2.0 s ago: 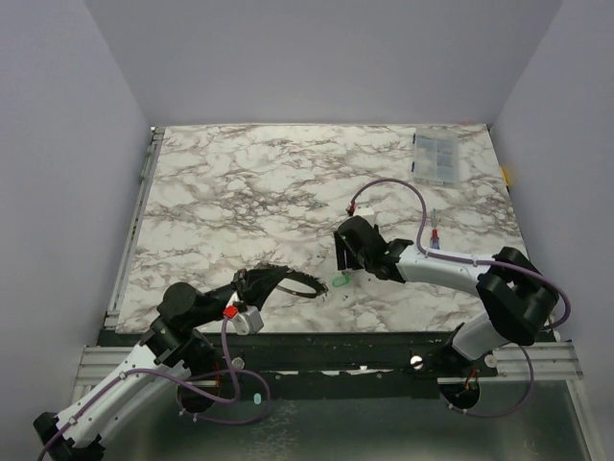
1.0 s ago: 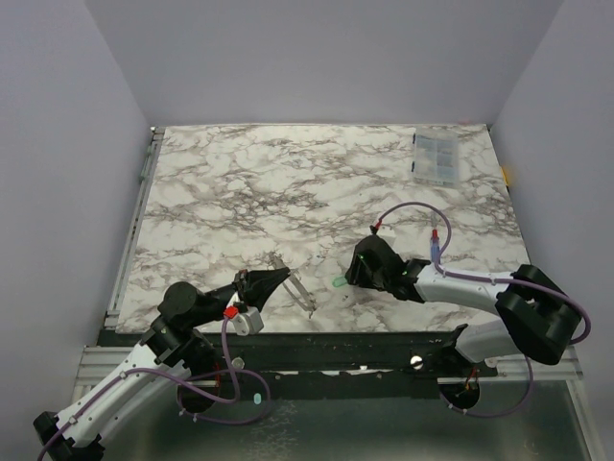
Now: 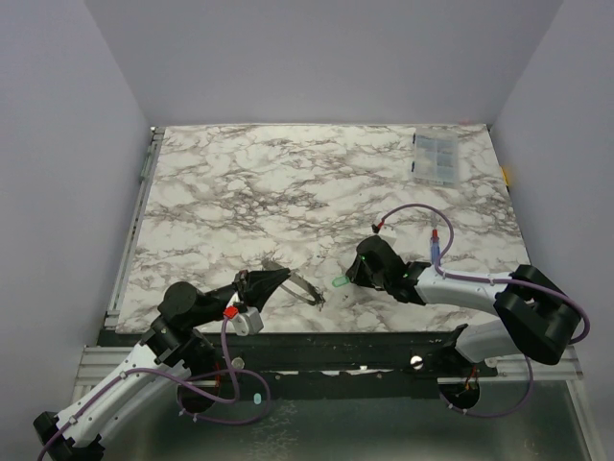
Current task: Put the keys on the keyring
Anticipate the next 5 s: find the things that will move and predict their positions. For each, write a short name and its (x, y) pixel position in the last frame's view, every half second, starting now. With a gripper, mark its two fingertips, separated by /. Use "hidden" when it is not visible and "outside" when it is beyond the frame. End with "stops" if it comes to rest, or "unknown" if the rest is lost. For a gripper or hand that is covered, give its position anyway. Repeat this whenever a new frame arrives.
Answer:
large metal keyring: (294, 282) (295, 283) (296, 284) (303, 297) (308, 308) stops
key with green tag: (341, 280) (342, 280) (347, 245) (341, 258) (327, 289) (315, 299) stops
robot's left gripper: (291, 273)/(291, 273) (291, 273)/(291, 273) (292, 275)/(292, 275) (301, 286)/(301, 286) (306, 298)/(306, 298) stops
robot's right gripper: (348, 272)/(352, 273) (350, 272)/(350, 272) (354, 239)/(354, 239) (342, 258)/(342, 258) (324, 287)/(324, 287) (315, 297)/(315, 297) (314, 297)/(314, 297) (314, 297)/(314, 297) (314, 292)/(314, 292) (311, 298)/(311, 298) (309, 300)/(309, 300)

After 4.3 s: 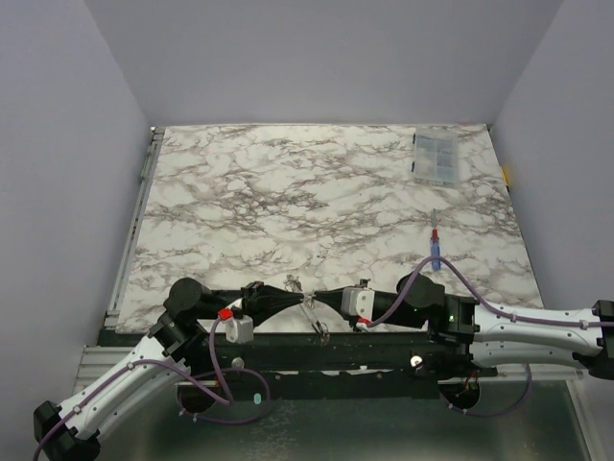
large metal keyring: (308, 308) (309, 309) (309, 310) (310, 312) (311, 318) (312, 323) (313, 327) (316, 328) (311, 313) (307, 313) (307, 294)
key with green tag: (312, 299) (311, 300) (311, 302) (311, 304) (313, 309) (314, 312) (313, 315) (314, 309) (316, 290) (316, 290) (314, 295)
robot's left gripper: (303, 299)/(303, 299) (303, 297)/(303, 297) (303, 297)/(303, 297) (307, 304)/(307, 304) (309, 311)/(309, 311) (309, 314)/(309, 314) (311, 316)/(310, 317) (314, 310)/(312, 321) (308, 287)/(307, 317) (298, 279)/(301, 302) (286, 275)/(291, 291)
robot's right gripper: (313, 295)/(313, 295) (309, 299)/(309, 299) (308, 299)/(308, 299) (312, 301)/(312, 301) (317, 305)/(317, 305) (314, 307)/(314, 307) (313, 310)/(313, 310) (313, 308)/(313, 308) (309, 297)/(309, 297) (310, 296)/(310, 296) (311, 285)/(311, 285)

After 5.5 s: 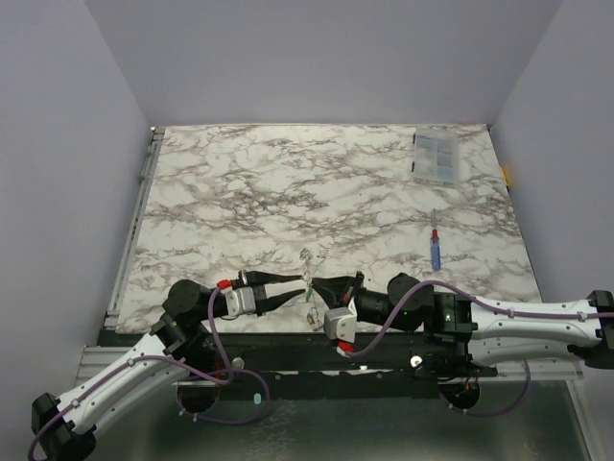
large metal keyring: (310, 288) (308, 286) (305, 279) (304, 274) (302, 273) (301, 273) (307, 273) (318, 289) (323, 294) (330, 300) (334, 302)
key with green tag: (309, 291) (310, 290) (309, 287) (307, 284) (307, 276) (310, 272) (318, 272) (330, 284) (336, 293) (340, 299) (344, 303)
robot's left gripper: (303, 278)/(305, 289) (306, 277)/(308, 284) (308, 275)/(309, 280) (307, 275)/(307, 275) (305, 276)/(305, 276) (302, 282)/(302, 283) (298, 270)/(301, 281) (302, 263)/(306, 284) (317, 273)/(316, 292) (331, 281)/(327, 299) (341, 297)/(336, 310)
robot's right gripper: (311, 281)/(311, 281) (310, 279)/(310, 279) (306, 276)/(306, 276) (305, 275)/(305, 275) (307, 266)/(307, 266) (310, 260)/(310, 260) (317, 262)/(317, 262) (329, 276)/(329, 276) (334, 286)/(334, 286) (340, 292)/(340, 292) (342, 292)/(342, 292)

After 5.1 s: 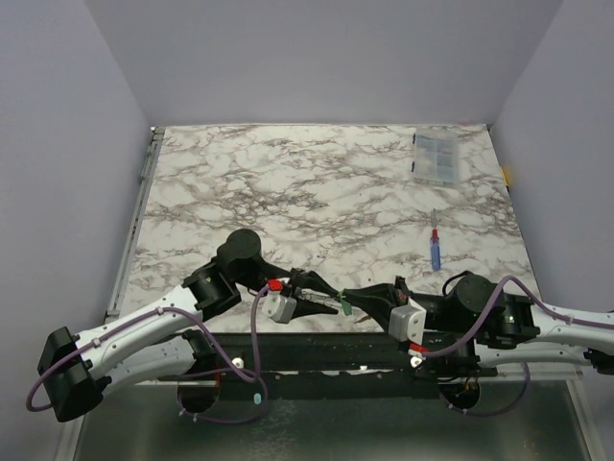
large metal keyring: (335, 303) (336, 300) (336, 293) (336, 291) (336, 289) (332, 288) (332, 288) (332, 300) stops
robot's left gripper: (344, 299)/(338, 312) (349, 300)/(344, 312) (349, 299)/(348, 302) (349, 297)/(349, 298) (345, 294)/(345, 295) (340, 296)/(340, 296) (340, 294)/(339, 296) (340, 285)/(338, 301) (338, 286)/(337, 299) (340, 286)/(339, 296) (342, 279)/(340, 300)

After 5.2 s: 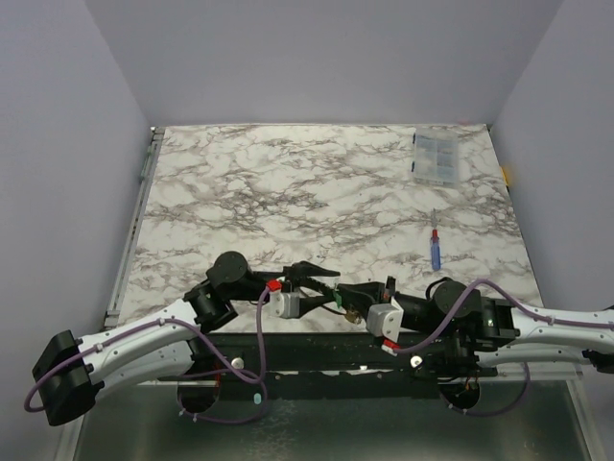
large metal keyring: (330, 298) (332, 288) (334, 285) (337, 282) (341, 293) (345, 304) (348, 316) (350, 314) (352, 313) (351, 307) (347, 297)
key with green tag: (338, 296) (340, 292) (337, 285) (335, 279) (346, 288) (356, 297) (359, 311) (360, 310) (360, 310) (358, 306) (354, 300)
robot's left gripper: (340, 275)/(340, 297) (319, 260)/(323, 283) (322, 265)/(325, 276) (330, 262)/(333, 272) (324, 253)/(332, 282) (321, 254)/(327, 294) (354, 269)/(350, 310) (361, 279)/(355, 313) (363, 287)/(358, 313) (362, 298)/(360, 307) (353, 294)/(352, 298)
robot's right gripper: (337, 287)/(337, 287) (339, 282)/(339, 282) (335, 275)/(335, 275) (334, 269)/(334, 269) (340, 267)/(340, 267) (356, 286)/(356, 286) (359, 303)/(359, 303) (359, 303)/(359, 303) (358, 302)/(358, 302) (357, 301)/(357, 301) (357, 290)/(357, 290)

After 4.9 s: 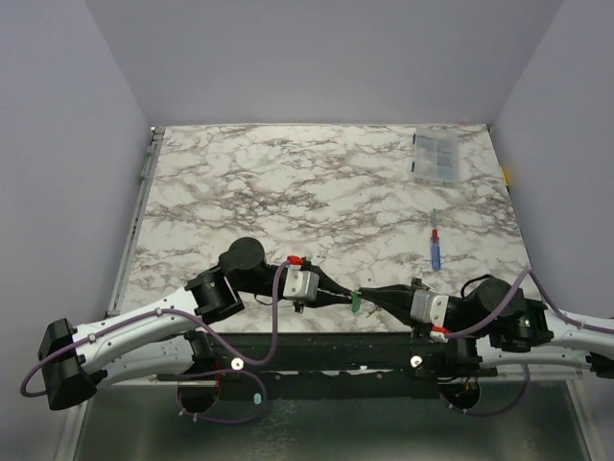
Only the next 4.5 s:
large metal keyring: (347, 299) (345, 288) (341, 279) (332, 271) (321, 261) (322, 263) (328, 281) (340, 289) stops
key with green tag: (355, 301) (349, 297) (350, 293) (340, 288) (328, 282) (330, 281) (332, 285) (340, 283) stops
robot's left gripper: (354, 296)/(353, 300) (347, 289)/(347, 293) (340, 284)/(340, 288) (334, 279)/(334, 282) (326, 271)/(327, 274) (325, 264)/(328, 276) (325, 261)/(329, 277) (331, 266)/(334, 282) (338, 270)/(339, 278) (335, 264)/(337, 279)
robot's right gripper: (357, 290)/(357, 290) (352, 290)/(352, 290) (349, 278)/(349, 278) (342, 270)/(342, 270) (331, 269)/(331, 269) (334, 266)/(334, 266) (331, 270)/(331, 270) (342, 267)/(342, 267) (343, 267)/(343, 267) (339, 273)/(339, 273)

